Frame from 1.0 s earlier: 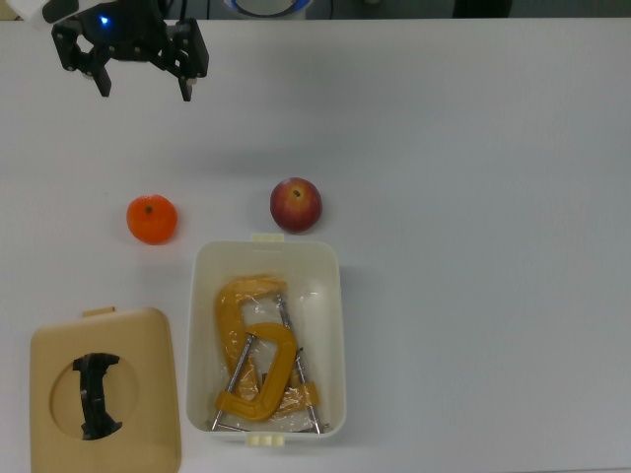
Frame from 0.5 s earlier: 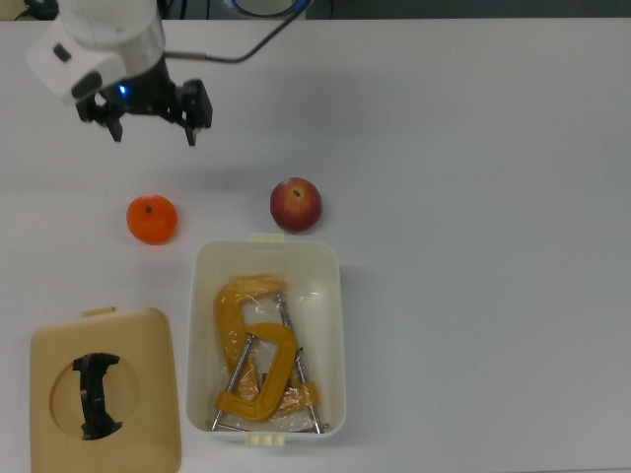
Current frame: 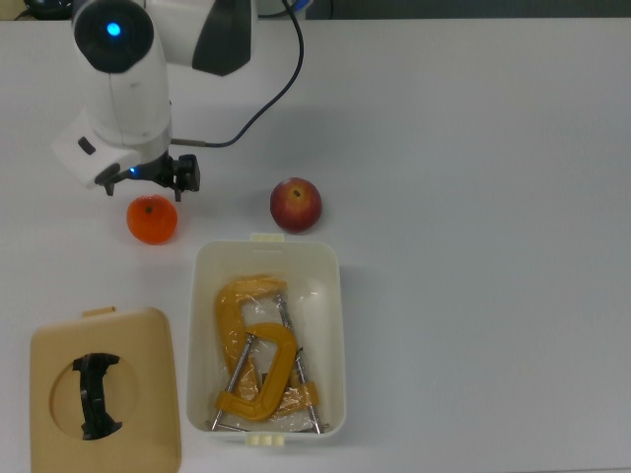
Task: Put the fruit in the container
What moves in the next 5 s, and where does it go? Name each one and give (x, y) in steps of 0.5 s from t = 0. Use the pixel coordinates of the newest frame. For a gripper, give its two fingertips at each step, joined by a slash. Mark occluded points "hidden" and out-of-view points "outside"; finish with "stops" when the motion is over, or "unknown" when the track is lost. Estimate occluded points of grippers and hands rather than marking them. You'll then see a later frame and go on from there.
orange: (152, 220) (149, 219) (139, 210) (159, 205) (230, 245) (251, 297) stops
red apple: (296, 205) (296, 205) (296, 205) (296, 205) (296, 205) (296, 205) (296, 205) (296, 205) (293, 208) (283, 197) (261, 239)
gripper: (116, 193)/(178, 198) (122, 206)/(179, 213) (124, 206)/(171, 214) (125, 187)/(178, 198) (231, 237)/(280, 251) (217, 237)/(280, 257) (250, 191)/(313, 201) (276, 193)/(332, 197) (271, 202)/(321, 206) (257, 189)/(316, 198) (239, 228)/(297, 242)

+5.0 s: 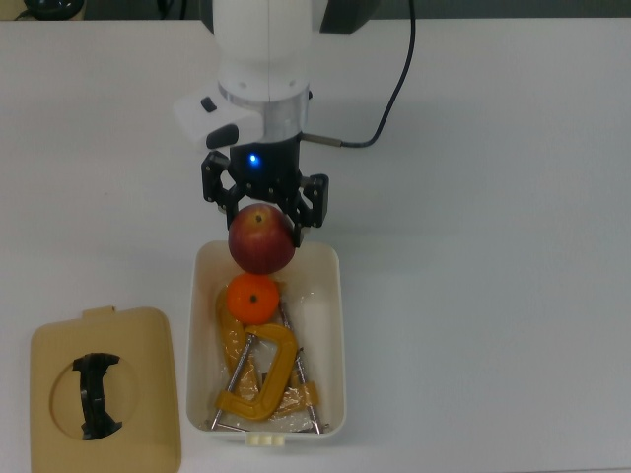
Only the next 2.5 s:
red apple: (261, 239) (261, 391) (288, 400) (295, 402) stops
gripper: (239, 228)/(297, 242) (231, 230)/(296, 250) (205, 173)/(271, 187) (147, 122)/(216, 128) (141, 109)/(211, 113) (139, 109)/(210, 112)

